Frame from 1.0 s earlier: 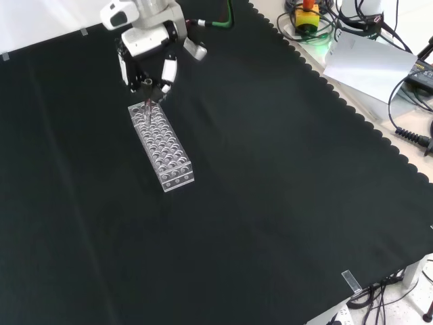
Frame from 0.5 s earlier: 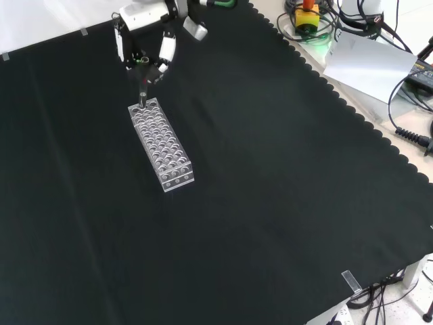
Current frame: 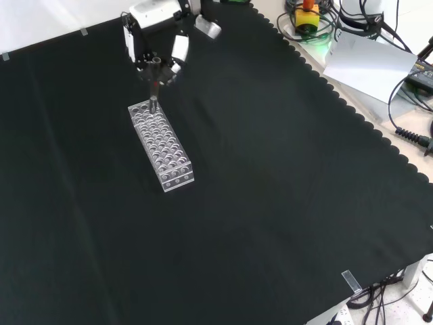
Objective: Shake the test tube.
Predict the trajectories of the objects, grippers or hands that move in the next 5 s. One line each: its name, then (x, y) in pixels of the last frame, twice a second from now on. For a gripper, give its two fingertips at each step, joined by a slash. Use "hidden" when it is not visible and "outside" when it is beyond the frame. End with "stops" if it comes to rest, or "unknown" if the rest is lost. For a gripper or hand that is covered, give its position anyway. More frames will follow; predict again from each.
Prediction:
clear test tube: (154, 87) (159, 87) (148, 65) (135, 38) (131, 26) (136, 41) (148, 65) (157, 75) (145, 51) (133, 28) (131, 28)
black and white robot gripper: (150, 78)/(160, 77) (155, 78)/(165, 77) (144, 56)/(154, 55) (130, 29)/(141, 29) (127, 18)/(137, 17) (131, 32)/(141, 31) (143, 56)/(154, 55) (153, 66)/(163, 65) (140, 43)/(151, 42) (128, 20)/(138, 18) (127, 20)/(137, 18)

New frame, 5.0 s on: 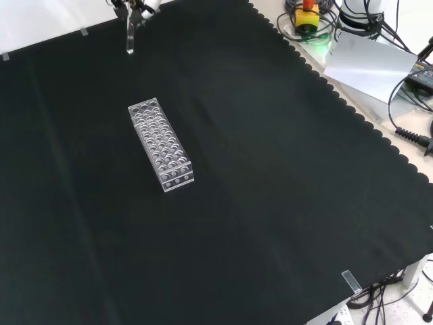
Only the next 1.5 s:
clear test tube: (131, 28) (152, 72) (164, 86) (143, 59)
black and white robot gripper: (127, 20)/(137, 18) (147, 63)/(158, 62) (159, 77)/(170, 76) (139, 51)/(149, 49)

